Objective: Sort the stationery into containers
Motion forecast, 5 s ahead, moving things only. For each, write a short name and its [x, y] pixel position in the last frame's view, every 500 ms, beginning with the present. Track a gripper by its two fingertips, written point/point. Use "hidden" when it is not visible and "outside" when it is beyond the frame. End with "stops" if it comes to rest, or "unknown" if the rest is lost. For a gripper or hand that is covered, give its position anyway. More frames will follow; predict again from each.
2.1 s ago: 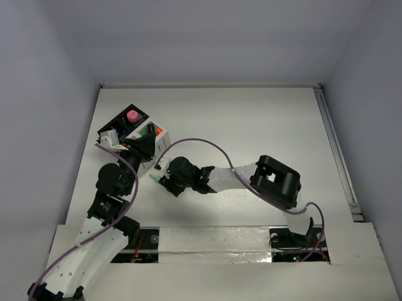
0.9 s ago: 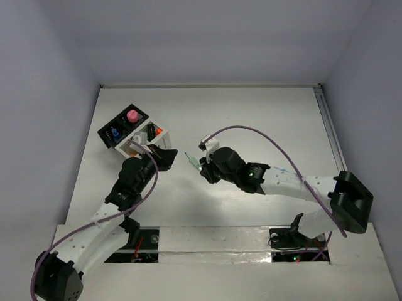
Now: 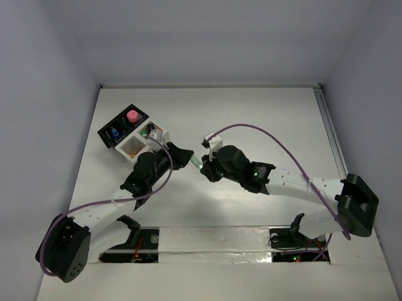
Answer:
green translucent correction tape pen: [197, 163] [197, 164] [197, 166] [197, 165] [194, 160] [195, 154] [196, 153] [194, 149] [193, 147] [191, 147] [199, 150]
robot's left gripper: [187, 152]/[192, 151] [194, 151]/[200, 151] [197, 149]/[202, 151] [188, 149]/[194, 149] [191, 155]/[197, 155] [183, 153]/[190, 152] [184, 156]/[190, 155] [184, 158]/[191, 157] [183, 156]/[189, 156] [180, 155]/[187, 155] [178, 154]/[185, 153]
robot's right gripper: [201, 169]/[204, 167] [200, 172]/[203, 170] [200, 175]/[203, 172] [201, 173]/[203, 171] [204, 168]/[204, 168] [204, 168]/[208, 165] [207, 160]/[217, 156] [201, 160]/[209, 154] [196, 161]/[205, 154] [197, 154]/[200, 152] [202, 157]/[205, 155]

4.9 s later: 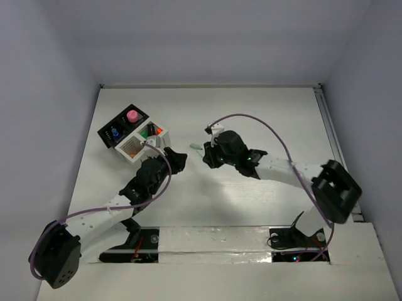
green translucent correction tape pen: [198, 149] [203, 160] [200, 149] [199, 154] [198, 154] [200, 155] [203, 156] [202, 157] [200, 159] [199, 161] [197, 161]
robot's left gripper: [178, 155]/[185, 154] [184, 151]/[191, 149] [185, 157]/[189, 157] [188, 157]/[196, 159] [195, 157]/[199, 158] [199, 159]/[201, 160] [205, 163]/[208, 164] [203, 165]/[206, 166] [201, 165]/[203, 166] [199, 166]/[202, 167] [197, 165]/[200, 166]
robot's right gripper: [203, 159]/[207, 156] [208, 171]/[211, 169] [204, 160]/[208, 158] [203, 164]/[206, 162] [204, 164]/[207, 163] [208, 160]/[211, 159] [203, 139]/[206, 137] [200, 141]/[203, 140] [198, 147]/[202, 146] [196, 154]/[199, 153] [195, 156]/[198, 154]

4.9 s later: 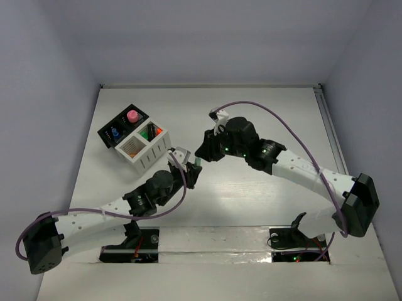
green translucent correction tape pen: [198, 161] [196, 161] [198, 156] [201, 151] [202, 139] [177, 131] hidden hidden hidden hidden hidden
robot's left gripper: [198, 164]/[201, 165] [195, 167]/[198, 169] [198, 161]/[201, 162] [199, 158]/[202, 159] [205, 150]/[208, 150] [188, 141]/[191, 141] [144, 134]/[147, 132] [135, 140]/[138, 138] [131, 144]/[137, 140] [140, 140]/[149, 135] [203, 155]/[208, 155]
robot's right gripper: [195, 155]/[199, 153] [194, 158]/[197, 157] [196, 152]/[199, 151] [198, 149]/[201, 147] [204, 140]/[210, 139] [226, 139]/[236, 138] [229, 168]/[238, 167] [229, 173]/[238, 171] [230, 172]/[239, 169] [239, 169]/[240, 168] [265, 160]/[269, 161]

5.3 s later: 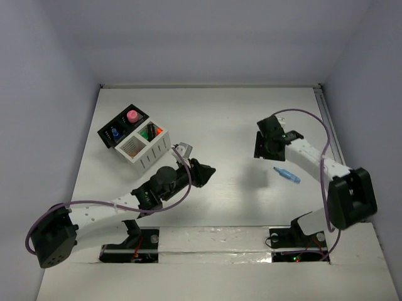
blue translucent correction tape pen: [287, 175] [287, 175] [286, 176] [281, 179] [255, 174] [222, 171] [220, 169] [219, 169] [219, 169] [221, 169] [217, 171]
robot's left gripper: [210, 166]/[214, 168] [208, 170]/[212, 172] [208, 169]/[211, 171] [205, 168]/[208, 171] [207, 172]/[211, 174] [204, 177]/[209, 178] [202, 174]/[207, 175] [201, 172]/[207, 172] [200, 170]/[205, 171] [200, 171]/[205, 171] [205, 161]/[210, 161]
robot's right gripper: [261, 156]/[276, 158] [264, 170]/[281, 166] [276, 171]/[291, 167] [276, 175]/[280, 175] [245, 158]/[250, 158] [214, 163]/[225, 161] [224, 176]/[235, 174] [221, 175]/[230, 172] [220, 176]/[229, 173] [224, 177]/[228, 176] [219, 180]/[223, 178]

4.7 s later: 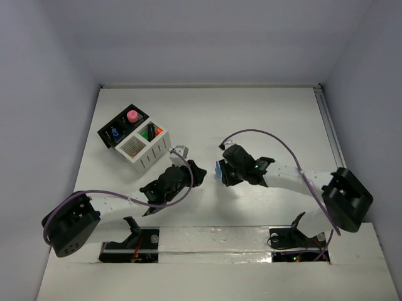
blue translucent correction tape pen: [219, 171] [215, 172] [211, 165] [205, 164] [205, 166] [205, 167] [207, 167] [206, 167] [204, 169] stops
robot's left gripper: [200, 170]/[205, 170] [207, 159]/[212, 160] [196, 172]/[201, 172] [198, 166]/[207, 168] [204, 169]/[209, 171] [204, 169]/[207, 170] [211, 173]/[213, 174] [208, 172]/[211, 173] [205, 173]/[208, 174] stops
robot's right gripper: [223, 180]/[227, 179] [219, 181]/[223, 180] [217, 176]/[221, 175] [210, 173]/[213, 171] [211, 177]/[214, 175] [212, 177]/[215, 175] [213, 156]/[217, 154] [203, 150]/[207, 148] [200, 152]/[204, 150] [200, 159]/[204, 157] [199, 163]/[203, 161]

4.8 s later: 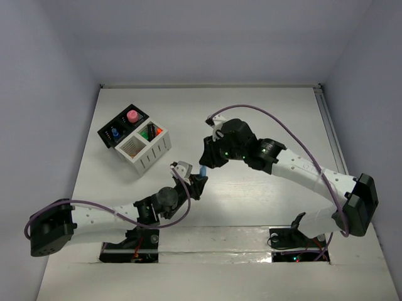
blue translucent correction tape pen: [203, 171] [203, 169] [201, 171] hidden hidden [192, 157] [184, 155] [179, 164] [179, 171] stops
robot's left gripper: [204, 174]/[207, 175] [204, 172]/[207, 173] [200, 174]/[203, 175] [197, 170]/[200, 172] [190, 174]/[192, 176] [194, 166]/[197, 168] [189, 157]/[195, 159] [168, 153]/[181, 156] [157, 157]/[163, 156] [150, 155]/[156, 155] [134, 154]/[140, 153]
robot's right gripper: [200, 162]/[203, 159] [199, 162]/[203, 159] [199, 168]/[202, 166] [196, 165]/[199, 164] [191, 169]/[194, 167] [191, 159]/[194, 158] [179, 150]/[182, 149] [165, 145]/[165, 145] [170, 153]/[170, 153] [180, 176]/[187, 167] [176, 169]/[179, 165]

